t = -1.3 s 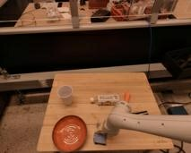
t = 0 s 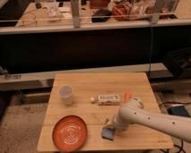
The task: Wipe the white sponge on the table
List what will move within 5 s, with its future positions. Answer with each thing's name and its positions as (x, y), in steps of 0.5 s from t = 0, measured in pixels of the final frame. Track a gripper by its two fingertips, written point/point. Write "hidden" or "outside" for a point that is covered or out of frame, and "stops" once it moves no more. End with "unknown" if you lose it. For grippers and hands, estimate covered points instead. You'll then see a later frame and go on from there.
blue-grey sponge: (108, 132) (110, 126) (112, 121) (111, 117) (105, 120) (100, 124) (103, 130) (107, 135) stops
robot's right gripper: (117, 134)/(111, 131) (132, 128)/(127, 125) (132, 123)/(126, 120) (116, 117)/(110, 115) (106, 119)/(100, 117) (106, 125)/(100, 123) (106, 133)/(100, 132) (117, 139)/(110, 136) stops

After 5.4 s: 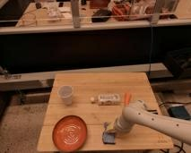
blue-grey sponge: (109, 135) (109, 135) (109, 135) (109, 135) (109, 135) (109, 135) (111, 136) (114, 136) (115, 129) (114, 114) (112, 101)
robot's right gripper: (118, 139)/(111, 136) (118, 138)/(112, 136) (119, 139)/(110, 136) (125, 141)/(105, 133) (126, 141)/(105, 133) (126, 140)/(106, 133) (123, 140)/(108, 134) (121, 139)/(111, 135) (123, 129)/(113, 125) (125, 104)/(114, 100) (121, 101)/(110, 98)

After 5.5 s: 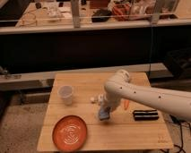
blue-grey sponge: (104, 113) (109, 122) (108, 123) (108, 123) (108, 123) (106, 121) (99, 124) (97, 129) (102, 132) (109, 135) (118, 129)
robot's right gripper: (115, 114)/(100, 109) (117, 119)/(97, 113) (113, 122)/(93, 117) (116, 125)/(97, 117) (115, 126)/(101, 119) (113, 123)/(103, 119) (106, 123)/(94, 119) (104, 130)/(92, 128) (111, 135)/(99, 131) (117, 136)/(104, 133) (125, 131)/(113, 127)

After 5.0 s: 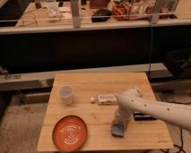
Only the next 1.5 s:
blue-grey sponge: (118, 129) (115, 123) (108, 121) (106, 123)
robot's right gripper: (125, 131)/(113, 127) (122, 125)/(111, 121) (114, 122)/(102, 119) (113, 125)/(99, 122)

